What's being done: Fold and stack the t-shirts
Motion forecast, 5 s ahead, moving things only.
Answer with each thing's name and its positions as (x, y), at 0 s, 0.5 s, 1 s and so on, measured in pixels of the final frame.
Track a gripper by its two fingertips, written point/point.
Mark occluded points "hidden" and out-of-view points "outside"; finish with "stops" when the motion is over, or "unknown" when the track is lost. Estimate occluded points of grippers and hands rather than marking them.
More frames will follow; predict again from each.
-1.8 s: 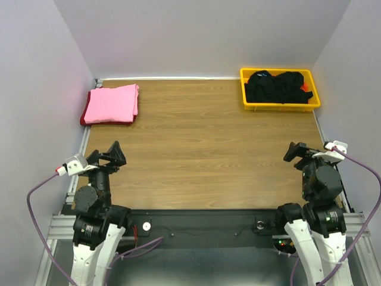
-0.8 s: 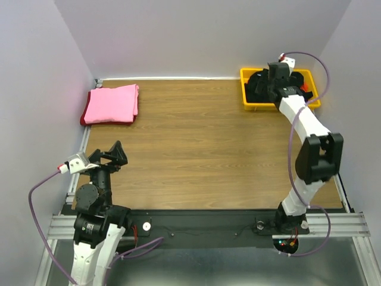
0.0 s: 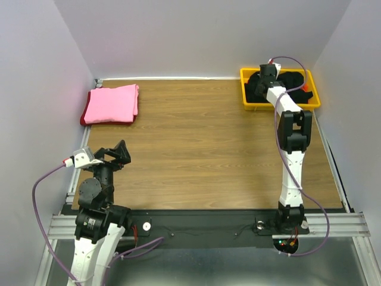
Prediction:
black t-shirt: (277, 88) (277, 70) (248, 82) (217, 110) (211, 130) (214, 128) (214, 127) (214, 127) (214, 125) (214, 124) (207, 125)
robot's left gripper: (103, 147)/(122, 140) (103, 147)/(122, 140) (100, 148)/(119, 140) (111, 142)/(129, 137) (153, 143)/(170, 142) (175, 139)/(189, 141) (185, 137)/(198, 139) (187, 138)/(198, 140) (194, 140)/(194, 140) (193, 95)/(193, 95) (184, 88)/(184, 88)
robot's right gripper: (262, 93)/(264, 93) (274, 62)/(274, 62) (259, 32)/(259, 32) (226, 75)/(226, 75) (226, 110)/(234, 114) (241, 116)/(257, 122) (244, 136)/(259, 143) (244, 135)/(260, 141) (243, 136)/(259, 143) (233, 146)/(242, 150) (225, 142)/(234, 146)

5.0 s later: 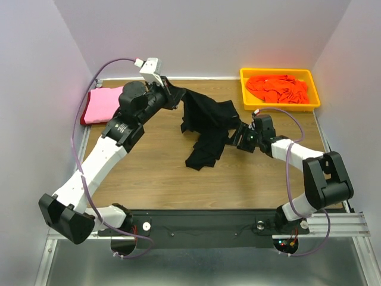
black t-shirt: (208, 124) (186, 135) (176, 143) (177, 145) (181, 136) (186, 119) (191, 102) (179, 119) (176, 139) (176, 142) (184, 141)
robot's left gripper: (185, 89)/(185, 89) (167, 74)/(167, 74) (149, 88)/(149, 88) (143, 93)/(143, 93) (112, 82)/(112, 82) (89, 28)/(89, 28) (82, 44)/(82, 44) (79, 39)/(79, 39) (121, 99)/(121, 99) (117, 94)/(117, 94) (113, 96)/(113, 96)
robot's right gripper: (226, 143)/(235, 147) (206, 141)/(215, 145) (200, 149)/(209, 149) (198, 173)/(201, 172) (263, 101)/(263, 101) (316, 49)/(316, 49) (326, 48)/(326, 48) (281, 0)/(281, 0) (215, 110)/(226, 110) (229, 157)/(233, 157) (239, 150)/(243, 151)

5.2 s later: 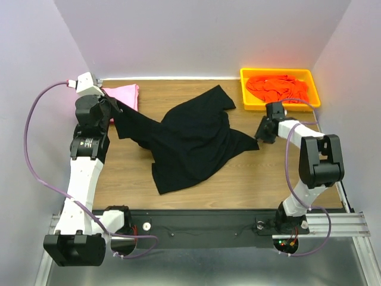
black t-shirt: (188, 141) (190, 139) (188, 136) (188, 135) (198, 127) (204, 129) (204, 132) (202, 130) (198, 128) stops
robot's left gripper: (114, 98)/(114, 98) (134, 99)/(134, 99) (138, 82)/(138, 82) (144, 84)/(144, 84) (133, 87)/(133, 87) (140, 111)/(140, 111) (138, 111)/(138, 111) (135, 103)/(135, 103) (130, 106)/(130, 106) (131, 108)/(131, 108) (135, 107)/(135, 107)
robot's right gripper: (254, 138)/(260, 141) (209, 146)/(220, 145) (206, 173)/(221, 174) (204, 172)/(208, 174) (247, 130)/(247, 130) (217, 119)/(226, 117) (227, 150)/(236, 147) (237, 162)/(248, 161) (257, 138)/(257, 138) (253, 124)/(260, 126) (245, 154)/(252, 157)

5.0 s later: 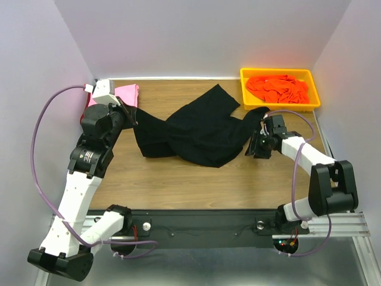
black t-shirt: (198, 129) (198, 129) (197, 127) (199, 125) (201, 127) (203, 130) (204, 133) stops
robot's left gripper: (135, 107)/(135, 107) (134, 107)/(134, 107) (128, 108)/(128, 108) (116, 131)/(116, 131) (122, 136)/(122, 136) (123, 129)/(123, 129) (122, 130)/(122, 130) (121, 130)/(121, 130) (120, 130)/(120, 130) (123, 131)/(123, 131) (125, 129)/(125, 129)
robot's right gripper: (244, 154)/(252, 156) (235, 149)/(242, 151) (250, 142)/(250, 142) (280, 135)/(280, 135) (266, 147)/(266, 147) (253, 167)/(261, 171) (253, 155)/(253, 156) (248, 156)/(248, 156) (262, 153)/(262, 153) (271, 147)/(275, 150) (252, 167)/(263, 173)

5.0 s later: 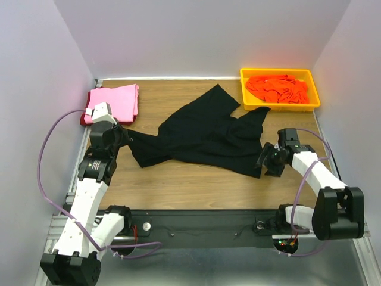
black t-shirt: (206, 133) (206, 133) (199, 129) stops
robot's left gripper: (125, 129)/(125, 129) (125, 129)/(125, 129) (120, 126)/(120, 126) (135, 128)/(135, 128) (136, 121)/(136, 121) stops
robot's right gripper: (252, 167)/(263, 173) (254, 175)/(255, 175) (262, 141)/(262, 141) (251, 123)/(257, 126) (254, 128)/(261, 131) (250, 132)/(258, 136) (249, 134)/(255, 137) (247, 131)/(252, 134) (246, 134)/(251, 139) (245, 135)/(250, 141) (246, 131)/(248, 134)

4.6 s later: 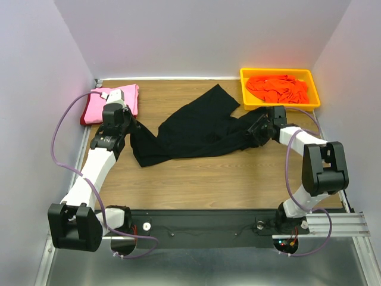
black t-shirt: (199, 129) (198, 128) (197, 127) (188, 128) (178, 130) (175, 138) (186, 152) (198, 165) (201, 168) (204, 173) (204, 175)
robot's left gripper: (135, 120)/(135, 120) (134, 120)/(134, 120) (130, 117)/(130, 117) (90, 39)/(90, 39) (19, 47)/(19, 47) (7, 50)/(7, 50) (127, 87)/(127, 87) (136, 94)/(136, 94) (135, 107)/(135, 107) (138, 139)/(138, 139) (144, 159)/(144, 159)
robot's right gripper: (245, 133)/(250, 139) (247, 131)/(249, 133) (257, 126)/(257, 126) (303, 35)/(303, 35) (355, 31)/(355, 31) (357, 50)/(357, 50) (284, 90)/(284, 90) (267, 110)/(267, 110) (272, 106)/(272, 106) (273, 105)/(273, 105) (272, 114)/(272, 114)

